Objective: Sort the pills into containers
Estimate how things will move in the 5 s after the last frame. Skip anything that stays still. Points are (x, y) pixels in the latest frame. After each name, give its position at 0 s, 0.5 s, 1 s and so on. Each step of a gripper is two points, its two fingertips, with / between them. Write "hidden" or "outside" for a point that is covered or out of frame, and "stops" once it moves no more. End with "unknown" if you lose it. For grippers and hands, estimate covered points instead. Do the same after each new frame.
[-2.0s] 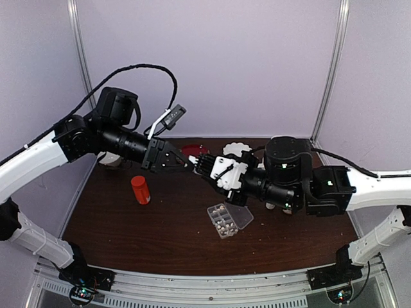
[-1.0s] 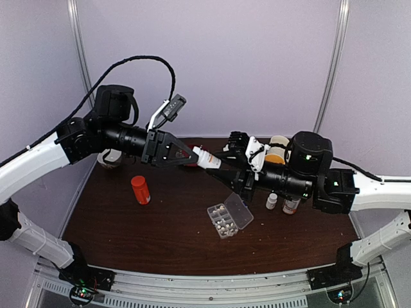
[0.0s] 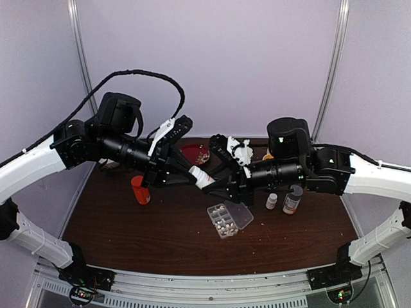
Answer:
white pill bottle: (202, 178) (202, 188) (198, 202) (198, 202) (198, 202) (209, 173) (225, 163) (224, 162) (222, 156) (226, 153) (239, 157)
robot's left gripper: (198, 175)/(198, 183) (202, 182)/(198, 193) (199, 196)/(192, 207) (199, 201)/(190, 211) (197, 194)/(190, 202) (196, 177)/(179, 210) (181, 127)/(189, 165) (203, 130)/(212, 146) (210, 135)/(220, 151) (209, 134)/(221, 150) (183, 148)/(197, 161)
robot's right gripper: (202, 190)/(204, 179) (203, 199)/(203, 190) (202, 212)/(201, 204) (202, 215)/(201, 208) (202, 208)/(201, 204) (212, 182)/(210, 176) (227, 174)/(228, 166) (224, 173)/(227, 164) (220, 168)/(223, 159) (224, 166)/(226, 156) (244, 165)/(245, 154)

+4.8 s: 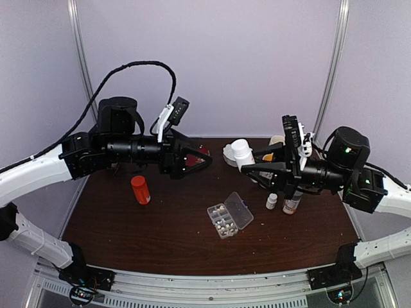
white pill bottle: (243, 156) (231, 158) (229, 159) (233, 155) (234, 154) (225, 161) (225, 161) (227, 165) (222, 167) (218, 167) (218, 166)
robot's left gripper: (198, 146)/(211, 160) (203, 133)/(211, 150) (217, 132)/(227, 147) (206, 139)/(218, 157) (194, 142)/(204, 160) (210, 135)/(220, 149) (211, 141)/(224, 156) (195, 153)/(208, 166) (204, 142)/(213, 154) (211, 151)/(217, 158) (214, 157)/(218, 163)
robot's right gripper: (242, 167)/(244, 156) (231, 169)/(233, 159) (225, 172)/(227, 162) (233, 168)/(235, 157) (232, 167)/(234, 157) (225, 172)/(228, 162) (224, 172)/(227, 161) (232, 173)/(234, 162) (223, 178)/(226, 168) (220, 177)/(223, 166) (218, 176)/(222, 165)

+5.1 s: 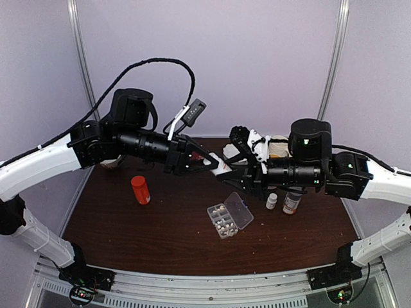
white pill bottle: (218, 166) (218, 167) (200, 163) (184, 173) (176, 184) hidden hidden hidden hidden hidden hidden
robot's left gripper: (214, 160)/(217, 165) (216, 162)/(217, 166) (210, 160)/(212, 165) (181, 174)/(186, 177) (174, 178)/(179, 181) (165, 178)/(181, 185) (190, 209)/(190, 209) (203, 221)/(203, 221) (212, 220)/(212, 220) (213, 221)/(213, 221) (214, 209)/(214, 209)
robot's right gripper: (218, 176)/(222, 165) (219, 178)/(222, 168) (222, 187)/(228, 164) (256, 174)/(273, 162) (267, 169)/(285, 161) (261, 178)/(271, 174) (258, 199)/(258, 199) (252, 209)/(252, 209) (238, 211)/(238, 211) (227, 220)/(227, 220) (225, 219)/(225, 219)

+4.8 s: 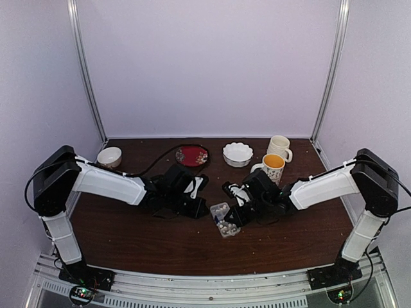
robot's left gripper: (208, 213)/(208, 213) (222, 212)/(222, 212) (216, 219)/(216, 219) (212, 223)/(212, 223) (217, 223)/(217, 223) (219, 222)/(219, 222) (219, 222)/(219, 222) (219, 222)/(219, 222) (219, 222)/(219, 222) (192, 181)/(200, 183) (125, 172)/(149, 176)
robot's right gripper: (225, 220)/(225, 220) (225, 220)/(225, 220) (225, 219)/(225, 219) (226, 219)/(226, 219) (225, 220)/(225, 220) (231, 217)/(233, 216) (234, 218)/(242, 214) (231, 218)/(238, 214) (231, 217)/(238, 214) (242, 185)/(260, 177) (301, 156)/(327, 155)

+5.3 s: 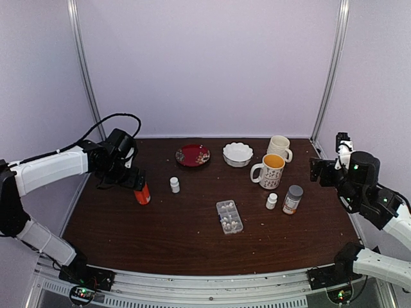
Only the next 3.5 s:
orange pill bottle: (141, 190) (141, 190) (151, 186) (164, 186) stops
robot's left gripper: (121, 180)/(144, 185) (131, 184)/(144, 187) (142, 180)/(153, 182) (152, 181)/(169, 185) (143, 168)/(164, 174) (91, 149)/(115, 146) (82, 154)/(106, 154) (79, 158)/(101, 158)
robot's right gripper: (310, 159)/(336, 160) (312, 162)/(336, 162) (313, 162)/(337, 162) (312, 163)/(337, 163) (310, 163)/(336, 162) (325, 150)/(350, 155) (313, 163)/(336, 165) (309, 164)/(331, 165)

